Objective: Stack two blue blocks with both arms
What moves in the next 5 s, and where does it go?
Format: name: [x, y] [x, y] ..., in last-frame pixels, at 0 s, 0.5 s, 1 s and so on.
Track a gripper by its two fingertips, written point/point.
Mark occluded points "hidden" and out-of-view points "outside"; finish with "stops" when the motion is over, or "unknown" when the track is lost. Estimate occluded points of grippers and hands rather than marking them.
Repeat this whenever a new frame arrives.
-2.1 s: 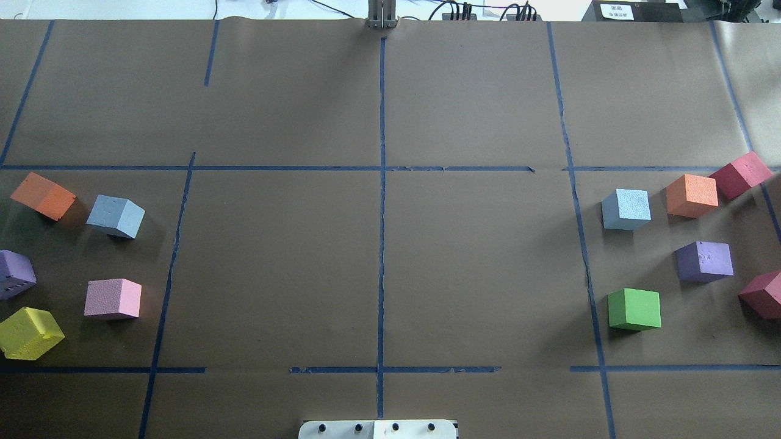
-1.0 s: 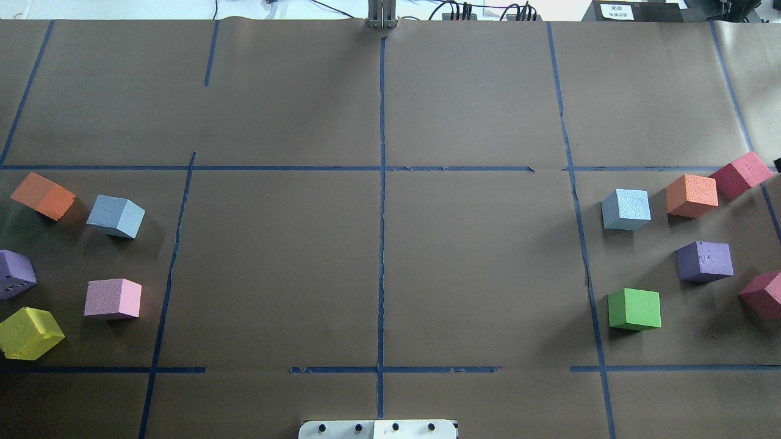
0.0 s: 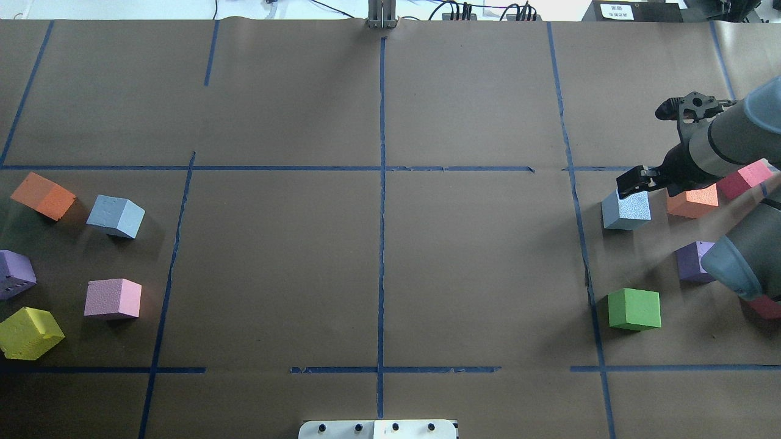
light blue block: [626, 209] [626, 209] [626, 209] [616, 202] [563, 189] [463, 188] [382, 198] [376, 204] stops
robot's right gripper: [621, 194]/[667, 191] [617, 207]/[663, 204] [611, 217]/[655, 214] [603, 219]/[639, 215] [549, 195]/[576, 193] [437, 196]/[465, 196] [368, 205]/[395, 206] [356, 211]/[394, 212] [364, 163]/[410, 166] [514, 104]/[563, 97] [750, 132]/outside

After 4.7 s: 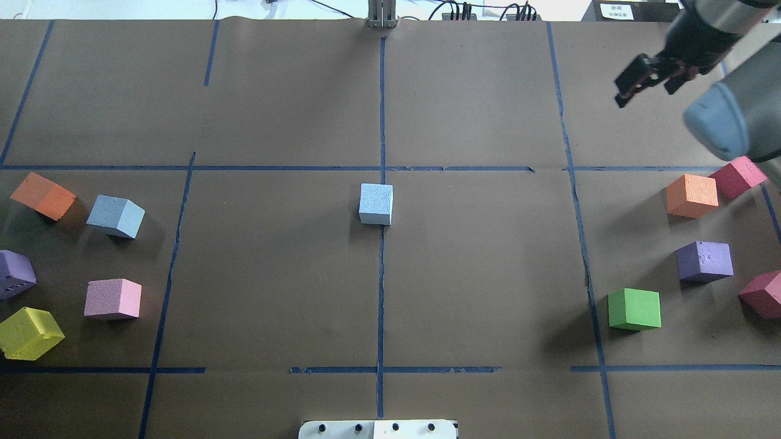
light blue block: [116, 216] [116, 216] [116, 216] [116, 216] [121, 214] [126, 212] [173, 209] [270, 203] [367, 198] [378, 198] [371, 189]
robot's left gripper: outside outside [31, 167]/[74, 175] [88, 198]/[129, 207] [94, 209]/[135, 218] [108, 215]/[139, 222] [151, 188]/[179, 194] [280, 177]/[311, 178] [357, 198]/[387, 200] [366, 194]/[395, 197] [359, 188]/[388, 191]
robot's right gripper: [619, 104]/[666, 92] outside outside stops

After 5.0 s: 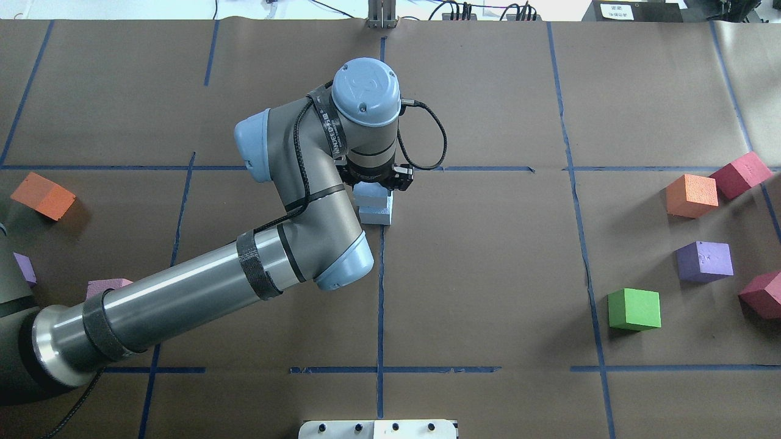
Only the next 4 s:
robot's left gripper: [359, 188]/[388, 191] [353, 189]/[399, 194] [299, 150]/[348, 154] [103, 109]/[148, 122] outside outside outside outside outside

